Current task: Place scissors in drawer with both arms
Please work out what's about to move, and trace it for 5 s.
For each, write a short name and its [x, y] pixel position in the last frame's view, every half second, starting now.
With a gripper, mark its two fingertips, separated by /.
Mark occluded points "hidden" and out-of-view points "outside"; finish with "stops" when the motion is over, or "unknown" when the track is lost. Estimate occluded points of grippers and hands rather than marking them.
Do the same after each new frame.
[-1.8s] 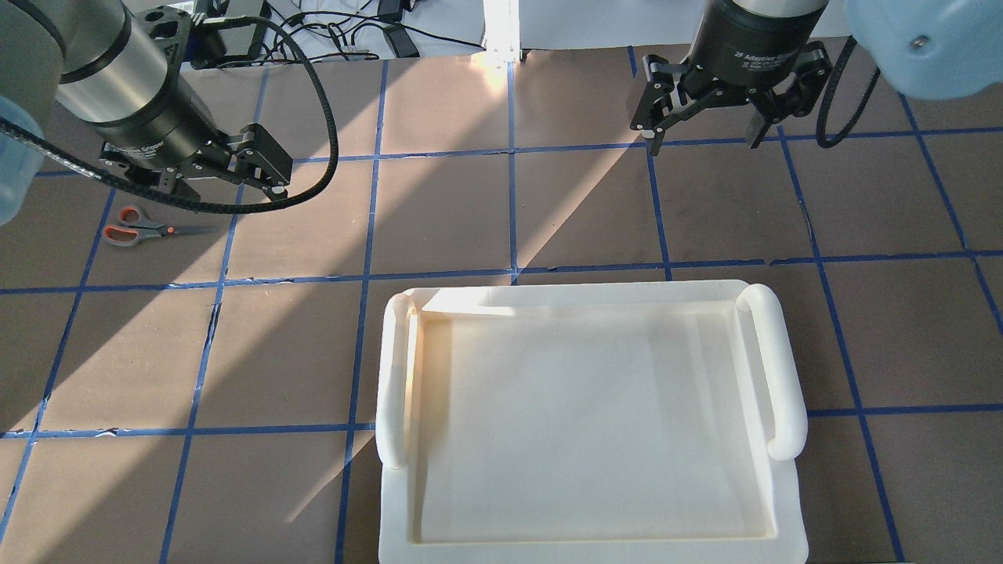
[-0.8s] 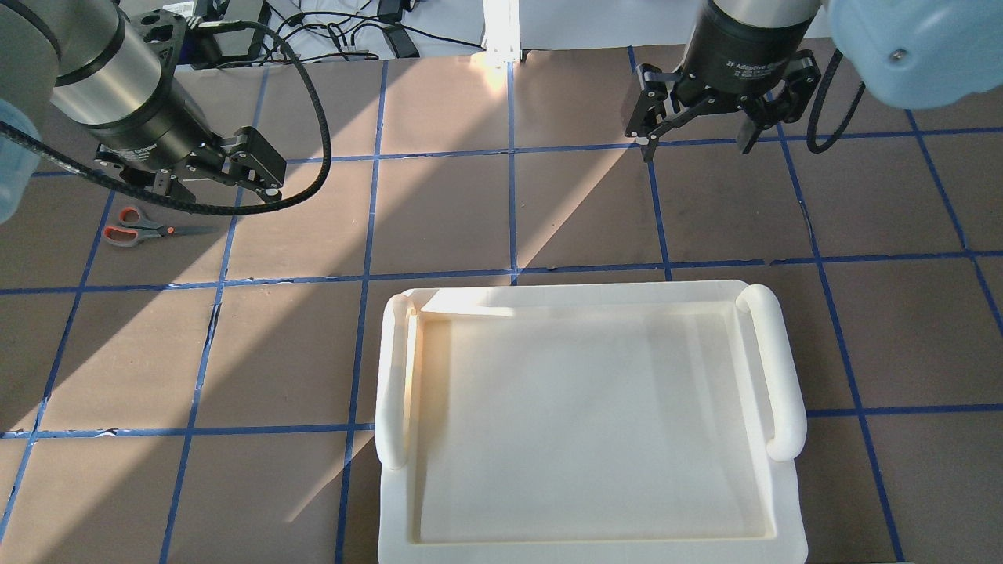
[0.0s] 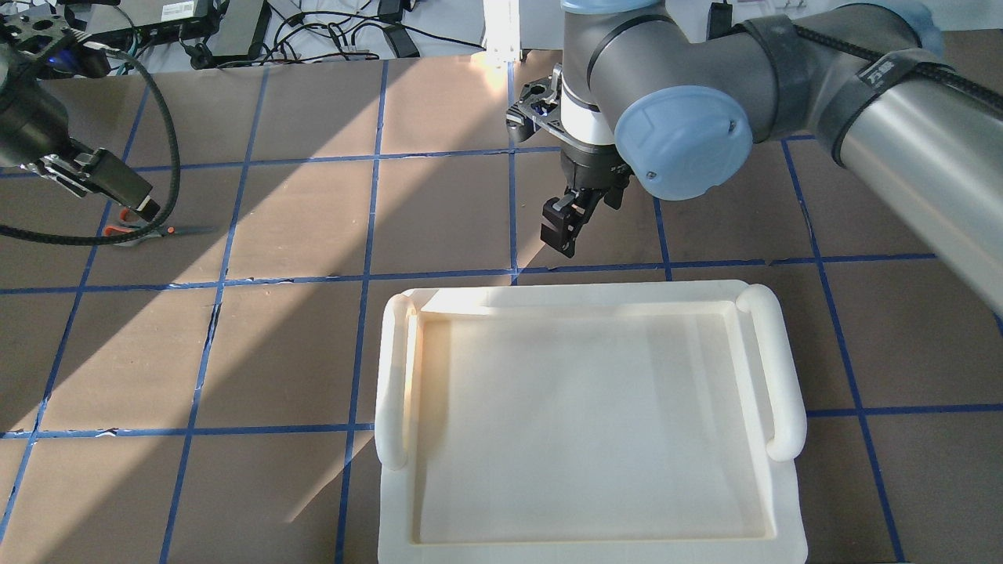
robot's left gripper: [95, 193]/[157, 215] [75, 192]/[110, 232] [75, 189]/[83, 239] [95, 192]/[94, 242] [128, 199]/[120, 246] [146, 202]/[134, 247] [160, 209]/[149, 252] [164, 213]/[153, 254] [165, 216]/[156, 254] [166, 227]/[161, 246] [165, 215]/[160, 230]
robot's right gripper: [567, 248]/[612, 205] [570, 274]/[596, 225] [567, 294]/[573, 244] [560, 301]/[561, 252] [558, 306]/[558, 258] [555, 310]/[554, 262] [555, 313]/[554, 266] [554, 318]/[552, 269] [551, 311]/[549, 263] [549, 299]/[547, 251] [543, 281]/[542, 234]

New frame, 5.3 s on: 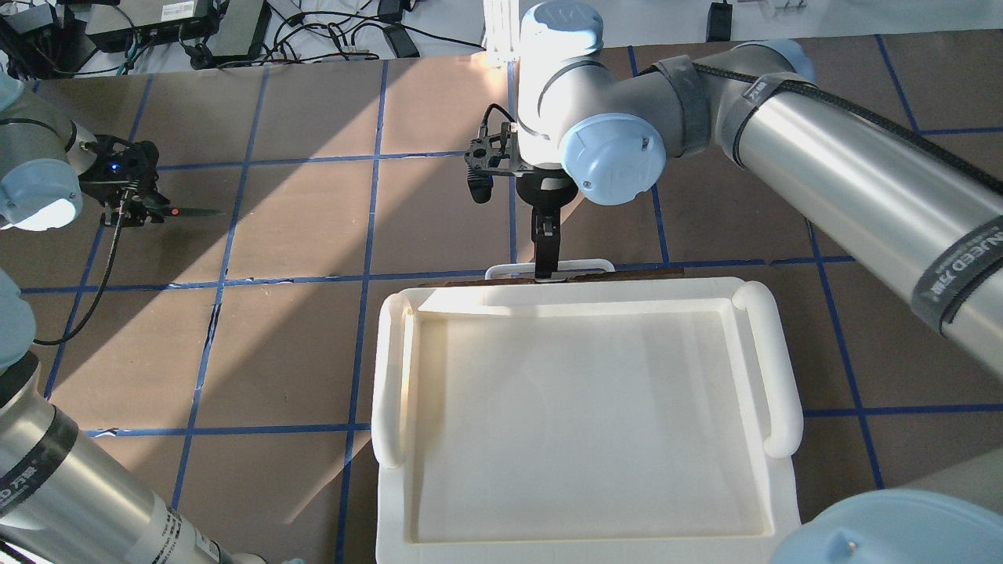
orange-handled scissors: [160, 210] [166, 203] [187, 193] [208, 187] [227, 185] [243, 183] [253, 182] [262, 180] [269, 181] [279, 184] [298, 189]
wooden drawer with white handle: [558, 365] [561, 359] [559, 342] [558, 326] [557, 312] [556, 300] [555, 291] stops
robot's left gripper: [167, 205]/[162, 221] [170, 199]/[165, 214] [196, 188]/[191, 204] [217, 182]/[212, 199] [236, 182]/[231, 199] [246, 182]/[242, 199] [258, 181]/[254, 198] [266, 180]/[262, 198] [279, 181]/[275, 199] [285, 182]/[281, 201] [309, 185]/[305, 204]
robot's right gripper: [543, 276]/[542, 228] [546, 267]/[544, 220] [545, 252]/[543, 206] [542, 241]/[540, 195] [543, 225]/[542, 180] [543, 213]/[542, 168] [541, 206]/[540, 162] [540, 202]/[539, 158] [538, 203]/[539, 158] [543, 191]/[545, 145] [559, 176]/[566, 126]

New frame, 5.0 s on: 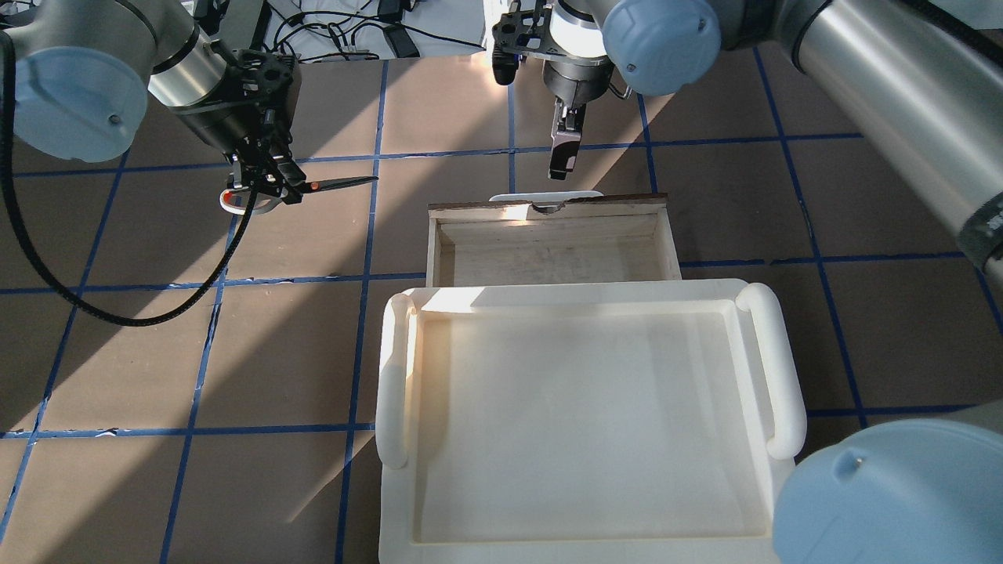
orange-handled scissors: [295, 188] [361, 199] [388, 207] [445, 232] [505, 262] [514, 266] [516, 272] stops
robot's left gripper: [306, 185]/[303, 203] [366, 196]/[364, 215] [426, 219]/[426, 238] [484, 250]/[485, 270] [512, 260]/[512, 280] [516, 265]/[516, 284] [515, 261]/[516, 286] [508, 236]/[521, 277] [474, 184]/[507, 217] [364, 145]/[428, 164] [241, 149]/[309, 151]
robot's right gripper: [558, 176]/[565, 127] [575, 155]/[603, 108] [603, 122]/[658, 90] [643, 122]/[713, 106] [651, 134]/[724, 123] [652, 134]/[724, 124] [652, 133]/[724, 124] [656, 132]/[731, 126] stops

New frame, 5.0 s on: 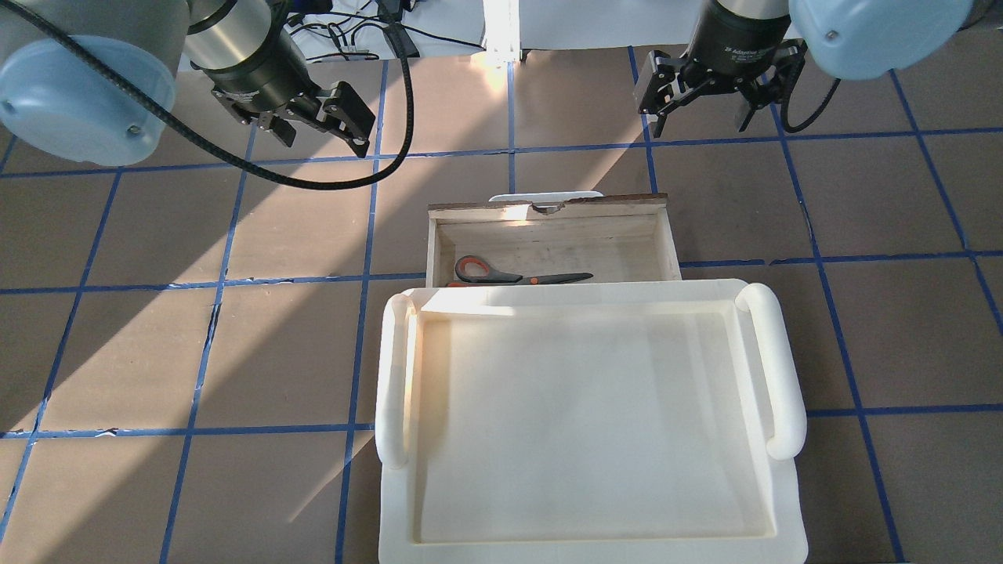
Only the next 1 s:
robot's left gripper: [245, 148]/[313, 150] [187, 173]/[258, 170] [198, 187]/[270, 183]

